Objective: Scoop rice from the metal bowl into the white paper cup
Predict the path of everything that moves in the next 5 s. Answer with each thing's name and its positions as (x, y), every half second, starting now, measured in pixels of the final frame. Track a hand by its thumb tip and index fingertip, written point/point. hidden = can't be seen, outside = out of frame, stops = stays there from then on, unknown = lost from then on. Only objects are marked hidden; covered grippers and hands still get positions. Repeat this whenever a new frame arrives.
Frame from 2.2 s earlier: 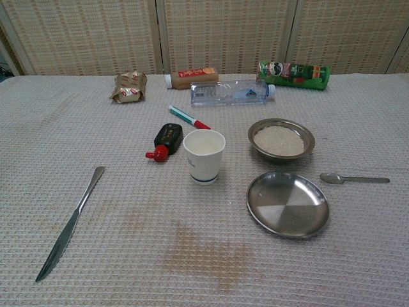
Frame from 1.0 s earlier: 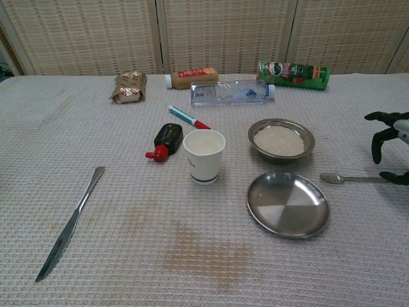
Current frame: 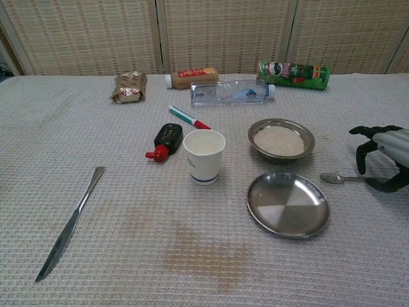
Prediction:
small metal spoon: (354, 179) (354, 179) (354, 179) (355, 180) (357, 177) (354, 145) (350, 106) (317, 116) (296, 130) (289, 138) (290, 138)
right robot hand: (366, 180)/(362, 173) (365, 184)/(361, 177) (362, 184)/(360, 178) (361, 185)/(359, 178) (364, 180)/(361, 174) (362, 146)/(360, 141) (360, 106)/(357, 100) (330, 113)/(327, 108) (309, 128)/(305, 123) (300, 138)/(296, 133) (301, 138)/(298, 133)

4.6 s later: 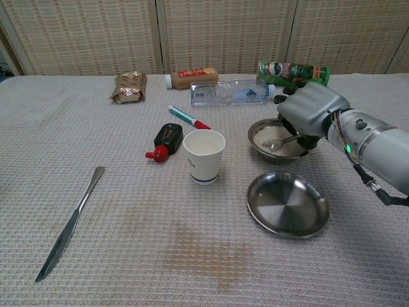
small metal spoon: (288, 139) (291, 138) (286, 123) (251, 112) (226, 122) (214, 121) (214, 119) (218, 117) (246, 114) (267, 134) (283, 160)
right robot hand: (298, 140)/(295, 134) (302, 138)/(299, 132) (295, 125)/(293, 120) (263, 114)/(261, 107) (239, 120)/(236, 115) (223, 116)/(219, 111) (220, 114)/(215, 110) (223, 112)/(218, 107) (260, 109)/(255, 103) outside outside

